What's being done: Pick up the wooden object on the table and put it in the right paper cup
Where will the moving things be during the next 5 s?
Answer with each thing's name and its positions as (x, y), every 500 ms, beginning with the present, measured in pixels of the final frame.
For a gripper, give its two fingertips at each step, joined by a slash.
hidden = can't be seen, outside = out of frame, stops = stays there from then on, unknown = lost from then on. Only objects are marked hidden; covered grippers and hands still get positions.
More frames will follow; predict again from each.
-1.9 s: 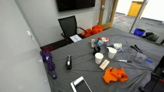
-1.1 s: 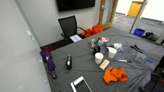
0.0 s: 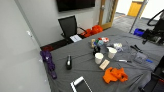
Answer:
gripper: (157, 43)/(144, 43) (141, 47)/(129, 44) (131, 48)/(121, 44) (129, 48)/(119, 43) (127, 49)/(118, 44) (123, 53)/(114, 48) (118, 56)/(111, 51) (116, 58)/(109, 53) (114, 59)/(108, 54) (113, 59)/(107, 54) (114, 63)/(108, 58)

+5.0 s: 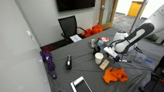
wooden block: (105, 65) (105, 65) (105, 65) (105, 65) (104, 65) (104, 65) (106, 64) (108, 63) (108, 63) (108, 63) (110, 62)
gripper: (114, 63)/(108, 58) (111, 63)/(106, 58) (111, 64)/(105, 59) (111, 64)/(105, 59) (109, 64)/(105, 61) (109, 64)/(106, 61) (111, 63)/(107, 60) (114, 61)/(109, 59) (114, 60)/(109, 58) (113, 60)/(109, 57) (115, 58)/(110, 56)

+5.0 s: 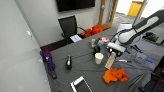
wooden block: (110, 62) (112, 60) stops
gripper: (115, 58)/(110, 56) (117, 56)/(112, 54) (118, 56)/(113, 54) (118, 57)/(113, 54) (118, 57)/(113, 54) (117, 57)/(112, 54) (117, 57)/(112, 55) (117, 58)/(112, 55) (117, 58)/(112, 56) (116, 59)/(111, 56) (117, 61)/(111, 57)

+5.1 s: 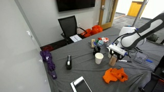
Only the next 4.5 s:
wooden block: (113, 61) (113, 60) (113, 60) (113, 55) (113, 49) (114, 45) (114, 45) (113, 47) (113, 50) (114, 52)
gripper: (116, 61)/(111, 58) (116, 61)/(112, 58) (116, 60)/(111, 57) (115, 56)/(111, 53) (116, 50)/(112, 47) (117, 45)/(113, 42) (117, 45)/(114, 42) (115, 48)/(112, 45) (115, 49)/(112, 47) (117, 50)/(111, 46)

